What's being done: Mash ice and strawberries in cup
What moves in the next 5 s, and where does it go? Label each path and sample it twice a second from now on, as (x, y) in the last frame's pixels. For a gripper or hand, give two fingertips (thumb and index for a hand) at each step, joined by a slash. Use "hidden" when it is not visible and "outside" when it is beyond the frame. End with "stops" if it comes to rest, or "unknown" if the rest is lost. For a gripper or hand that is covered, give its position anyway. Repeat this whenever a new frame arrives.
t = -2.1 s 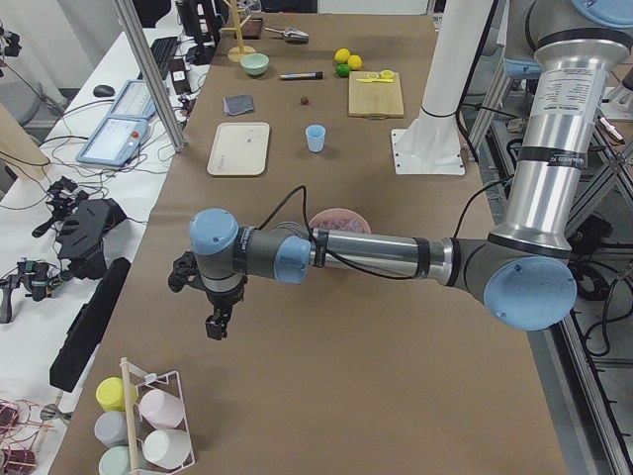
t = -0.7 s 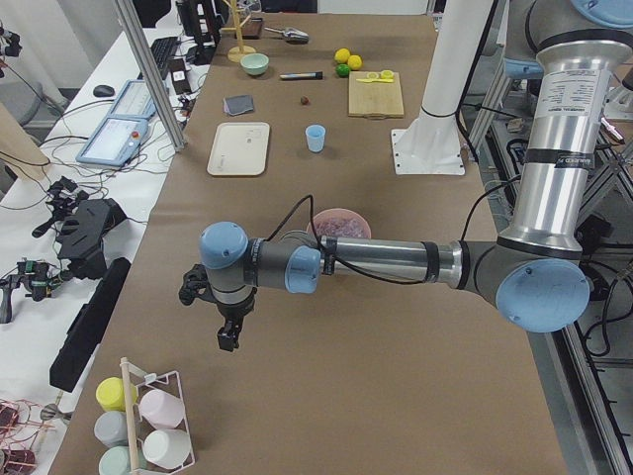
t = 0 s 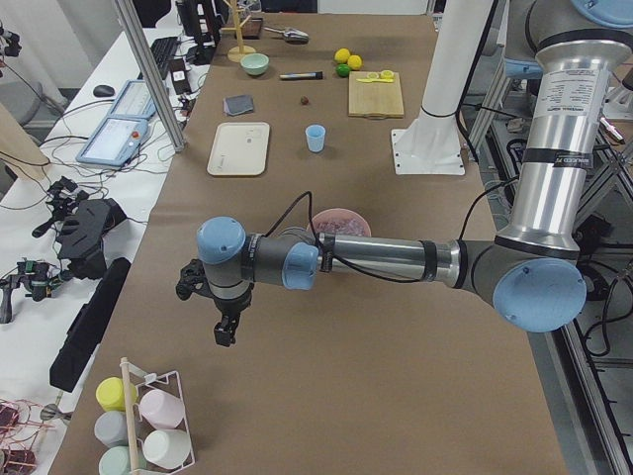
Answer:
hand on the left: outside outside outside outside (97, 78)/(96, 87) (101, 80)/(101, 88) (106, 82)/(106, 89) (109, 83)/(110, 89) (109, 83)/(110, 89) (109, 83)/(110, 89) (118, 76)/(120, 82)
robot's left gripper: (231, 341)/(246, 308) (225, 338)/(242, 305) (228, 342)/(244, 309) (232, 345)/(248, 312) (231, 343)/(247, 310) (228, 340)/(244, 307) (227, 335)/(245, 303) (228, 333)/(245, 301) (227, 331)/(244, 299) stops

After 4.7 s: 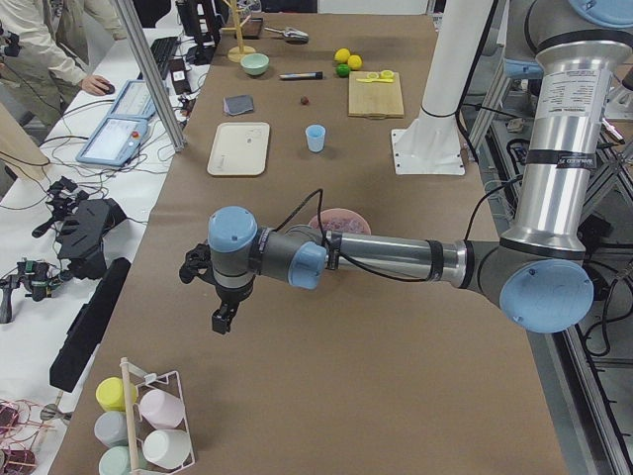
hand on the left: (109, 83)/(110, 89) (125, 71)/(128, 77) (141, 59)/(146, 65) (157, 47)/(164, 53) (141, 58)/(146, 64) (123, 71)/(126, 77) (108, 81)/(109, 87) stops
robot's left gripper: (226, 329)/(244, 298) (227, 328)/(245, 297) (227, 328)/(245, 297) (225, 327)/(243, 296) (224, 326)/(242, 295) (228, 315)/(244, 285) (256, 257)/(267, 232) (275, 235)/(285, 210) (310, 226)/(317, 202) (318, 231)/(325, 206) (318, 232)/(325, 208)

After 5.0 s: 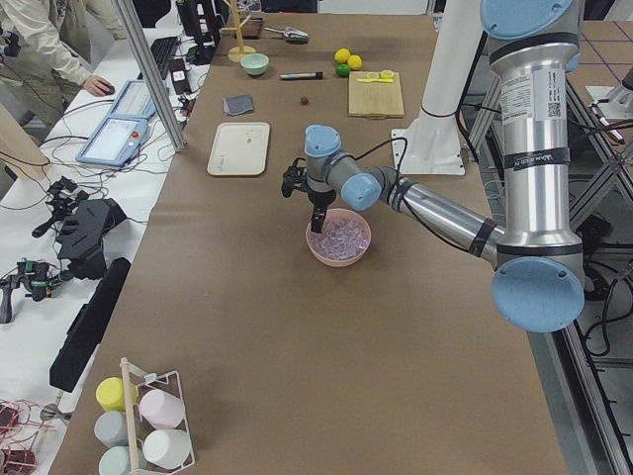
clear ice cube: (334, 243) (334, 243) (334, 243) (334, 243) (334, 243) (334, 243) (334, 243) (333, 241) (320, 221) (307, 201) (295, 180)
hand on the left: (110, 83)/(111, 89) (110, 83)/(111, 89) (109, 83)/(110, 89) (108, 83)/(109, 89) (107, 82)/(108, 89) (85, 83)/(84, 93) (49, 73)/(50, 81) (12, 59)/(16, 64) (14, 57)/(18, 63) (16, 55)/(20, 61) (18, 53)/(22, 59)
robot's left gripper: (318, 232)/(325, 208) (319, 233)/(327, 209) (325, 233)/(334, 210) (328, 237)/(338, 217) (330, 242)/(339, 222) (335, 243)/(343, 225) (336, 243)/(343, 230) (338, 241)/(342, 234) (336, 236)/(338, 231) (316, 212)/(319, 207) (291, 161)/(294, 156)

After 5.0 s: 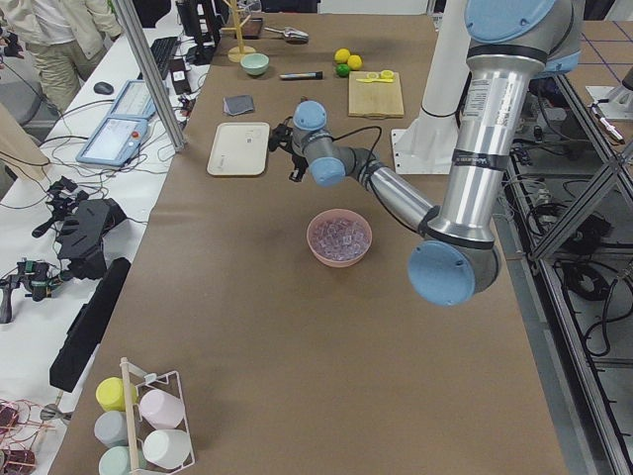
clear ice cube: (295, 181) (297, 142) (299, 127) (302, 127) (304, 127) hidden hidden hidden hidden hidden hidden
hand on the left: (18, 53)/(22, 59) (19, 56)/(22, 63) (16, 57)/(18, 64) (11, 57)/(11, 64) (7, 57)/(4, 64) (6, 61)/(3, 67) (5, 63)/(3, 69) outside outside outside outside
hand on the right: (114, 39)/(117, 43) (112, 27)/(115, 33) (109, 27)/(112, 33) (106, 34)/(109, 41) (99, 41)/(104, 49) (71, 52)/(76, 59) (53, 65)/(59, 72) (48, 81)/(55, 88) outside outside outside
robot's left gripper: (291, 161)/(294, 156) (297, 132)/(299, 127) (303, 123)/(305, 119) (305, 129)/(307, 125) (304, 128)/(306, 124) (307, 129)/(310, 124) (304, 133)/(312, 116) (274, 153)/(285, 137) (267, 185)/(279, 169) (286, 227)/(295, 208) (305, 237)/(313, 215)

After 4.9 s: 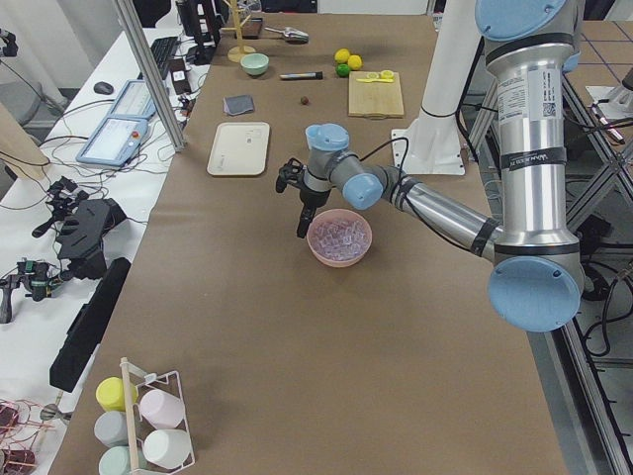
robot's left gripper: (300, 237)/(308, 216) (319, 237)/(327, 216) (336, 238)/(343, 219) (343, 241)/(349, 225) (351, 242)/(357, 228) (354, 244)/(360, 231) (356, 250)/(362, 237) (359, 252)/(364, 239) (362, 252)/(367, 241) stops

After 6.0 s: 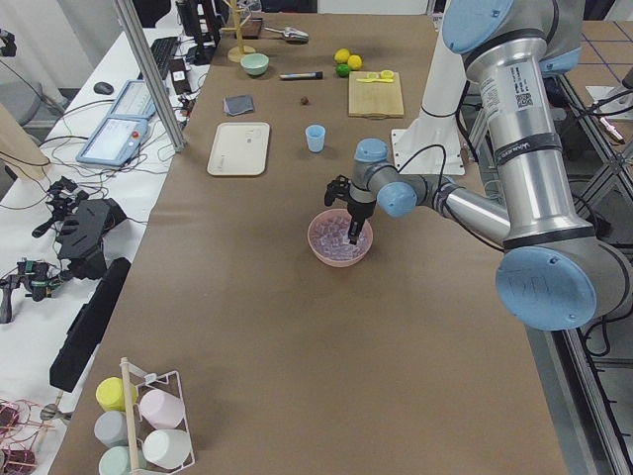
clear ice cube: (352, 244) (335, 203) (318, 161) (310, 138) (311, 132) (312, 127) hidden hidden hidden hidden hidden
robot's left gripper: (351, 243)/(353, 238) (325, 204)/(327, 199) (307, 152)/(309, 147) (310, 130)/(312, 126) (312, 126)/(314, 122) (309, 128)/(311, 124) (309, 132)/(314, 118) (298, 144)/(306, 127) (305, 179)/(311, 160) (321, 201)/(320, 180) (326, 222)/(322, 200)

